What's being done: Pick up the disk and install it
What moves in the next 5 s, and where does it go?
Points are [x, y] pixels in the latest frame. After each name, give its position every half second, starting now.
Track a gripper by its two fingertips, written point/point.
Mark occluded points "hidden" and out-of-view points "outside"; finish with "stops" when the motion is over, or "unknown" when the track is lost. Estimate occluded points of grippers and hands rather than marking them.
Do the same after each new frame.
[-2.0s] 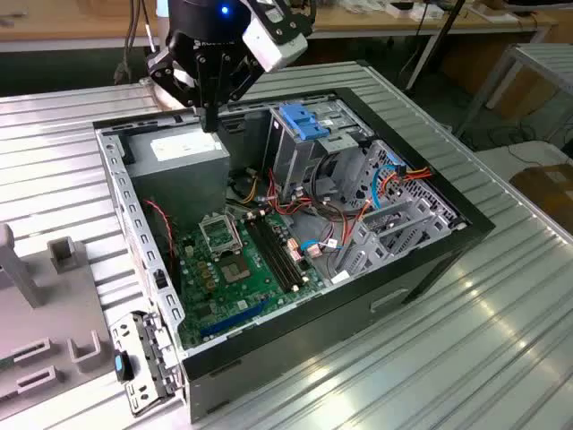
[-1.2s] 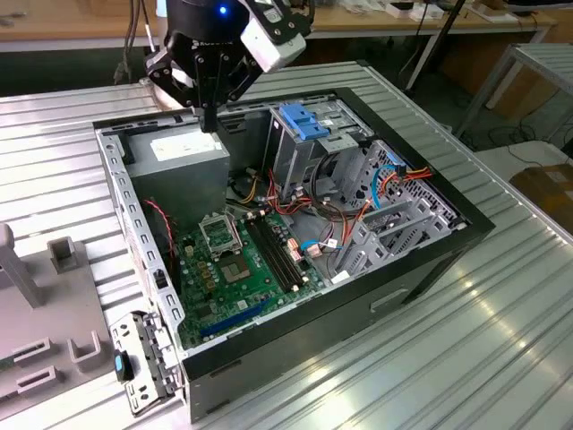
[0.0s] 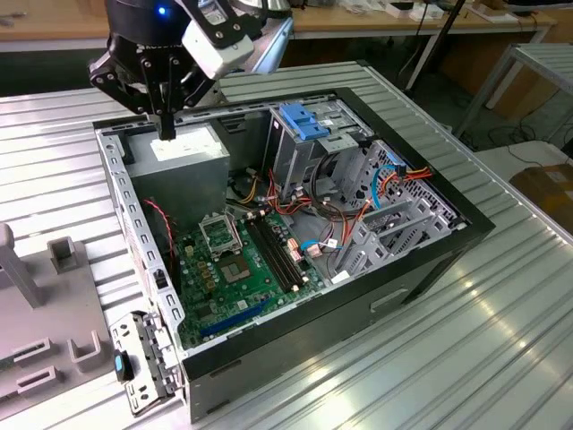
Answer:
gripper: [167, 137]/[167, 137] [158, 139]/[157, 139] [146, 141]/[145, 141] [134, 143]/[133, 143] [124, 145]/[124, 145] [116, 146]/[115, 146] [107, 148]/[107, 148] [99, 149]/[99, 149] [82, 152]/[81, 152] [59, 152]/[59, 152] [31, 150]/[31, 150]

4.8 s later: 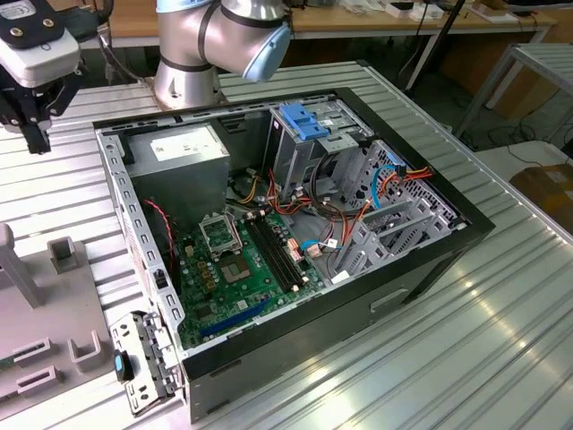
gripper: [47, 151]/[46, 151] [17, 152]/[17, 152] outside outside outside outside outside outside outside outside outside

